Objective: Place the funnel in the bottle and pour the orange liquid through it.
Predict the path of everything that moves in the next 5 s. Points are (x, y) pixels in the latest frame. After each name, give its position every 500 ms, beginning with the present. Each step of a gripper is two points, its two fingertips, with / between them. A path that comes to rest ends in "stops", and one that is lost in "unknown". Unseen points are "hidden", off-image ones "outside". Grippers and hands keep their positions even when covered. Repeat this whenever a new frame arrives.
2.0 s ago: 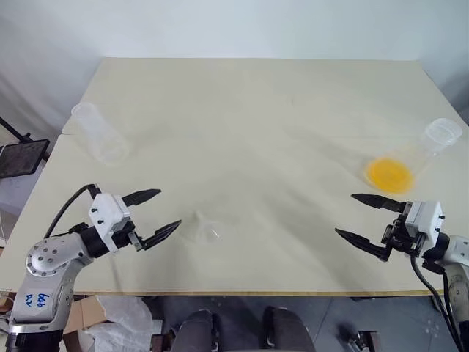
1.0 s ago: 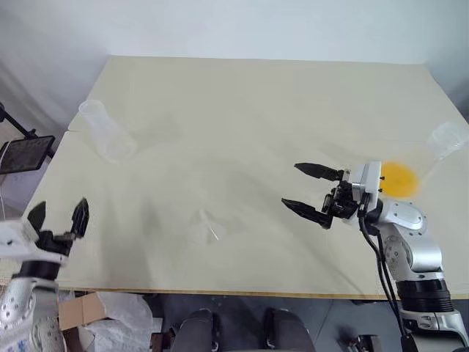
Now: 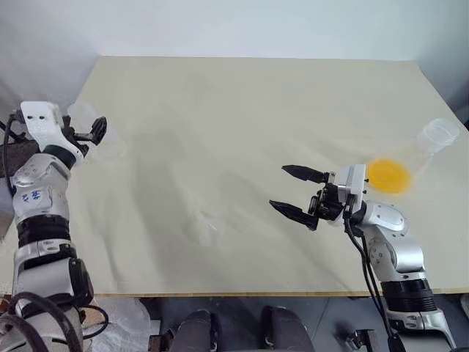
frosted plastic bottle: (97, 135) (100, 133) (166, 116) (257, 159) (281, 171) (281, 171) (278, 169) (283, 172) stops
clear funnel: (206, 229) (207, 230) (213, 228) (210, 227) (207, 228) (204, 230) (204, 228) (215, 227) (204, 227) (197, 223) (194, 197)
large clear flask: (408, 158) (410, 158) (418, 163) (414, 160) (416, 161) (416, 161) (412, 160) (418, 164) (413, 161) (415, 162) (418, 163)
left gripper: (69, 117)/(104, 117) (79, 117)/(110, 113) (154, 92)/(178, 102) (262, 135)/(273, 154) (295, 145)/(302, 172) (243, 139)/(251, 169) (123, 195)/(150, 216) (150, 216)/(177, 240) (199, 209)/(223, 232) (197, 212)/(208, 223) (197, 193)/(201, 196)
right gripper: (269, 201)/(281, 167) (268, 199)/(281, 166) (290, 205)/(306, 173) (340, 227)/(365, 200) (346, 232)/(375, 208) (336, 222)/(362, 193) (293, 236)/(300, 196) (295, 236)/(299, 197) (307, 240)/(316, 203) (305, 237)/(315, 201) (312, 230)/(328, 197)

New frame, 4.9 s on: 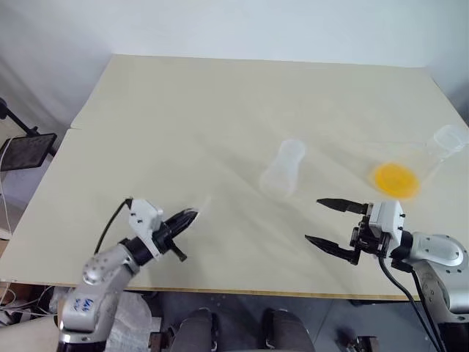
clear funnel: (191, 213) (207, 129) (270, 109) (277, 119) (285, 129) (287, 136) stops
large clear flask: (418, 163) (418, 163) (412, 159) (413, 159) (414, 158) (412, 156) (414, 158) (415, 158) (415, 158) (415, 156) (413, 155)
left gripper: (194, 209)/(198, 212) (209, 131)/(212, 133) (269, 110)/(271, 112) (279, 111)/(281, 114) (288, 113)/(290, 115) (281, 111)/(286, 116) (211, 153)/(219, 181) (204, 182)/(212, 217) (209, 187)/(221, 222) (215, 191)/(230, 227) (221, 189)/(234, 227)
right gripper: (305, 235)/(317, 200) (342, 210)/(374, 185) (355, 188)/(394, 173) (350, 190)/(388, 175) (344, 191)/(381, 176) (341, 192)/(378, 177) (409, 204)/(452, 199) (426, 191)/(465, 191) (420, 162)/(459, 165) (419, 138)/(457, 142) (409, 127)/(449, 130)

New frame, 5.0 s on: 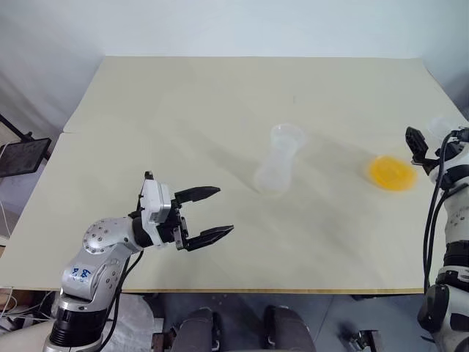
large clear flask: (413, 155) (373, 145) (333, 135) (342, 109) (344, 96) (344, 92) (345, 88) (346, 84) (349, 80) (350, 75) (351, 73)
left gripper: (221, 189)/(234, 227) (218, 177)/(234, 212) (216, 165)/(235, 198) (222, 165)/(241, 198) (225, 166)/(244, 198) (227, 165)/(247, 197) (229, 165)/(250, 196) (230, 164)/(252, 196) stops
right gripper: (409, 127)/(449, 130) (359, 126)/(399, 118) (309, 125)/(349, 106) (306, 130)/(320, 90) (303, 127)/(312, 86) (302, 124)/(308, 86) (304, 123)/(306, 86) (305, 121)/(304, 86) (307, 120)/(305, 83) (308, 116)/(306, 78) (308, 116)/(305, 78)

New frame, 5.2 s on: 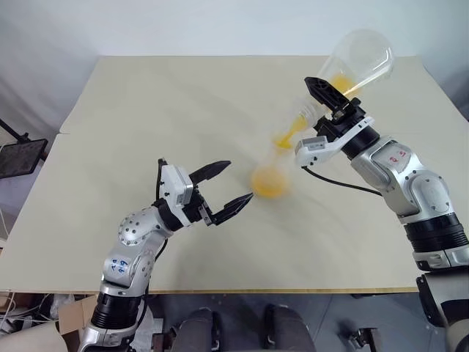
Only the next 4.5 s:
large clear flask: (351, 73) (352, 71) (354, 70) (353, 70) (351, 73) (349, 76) (353, 84) (376, 118) (398, 157) (393, 160)
right gripper: (308, 116)/(305, 78) (308, 115)/(305, 77) (310, 114)/(307, 76) (310, 115)/(306, 78) (308, 119)/(305, 83) (308, 121)/(303, 85) (316, 118)/(318, 84) (358, 104)/(388, 91) (394, 130)/(430, 131) (393, 132)/(438, 136)

